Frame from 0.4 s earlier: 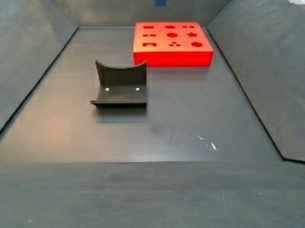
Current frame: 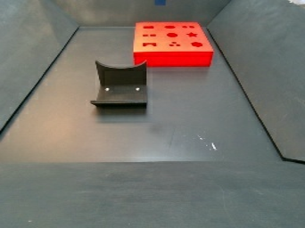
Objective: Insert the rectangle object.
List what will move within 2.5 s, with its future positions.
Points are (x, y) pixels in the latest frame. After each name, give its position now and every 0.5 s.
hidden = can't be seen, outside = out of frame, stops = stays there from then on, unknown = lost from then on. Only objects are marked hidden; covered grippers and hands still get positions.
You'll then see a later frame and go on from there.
blue rectangular peg: (160, 2) (153, 2) (150, 5) (150, 10) (150, 13) (150, 13)

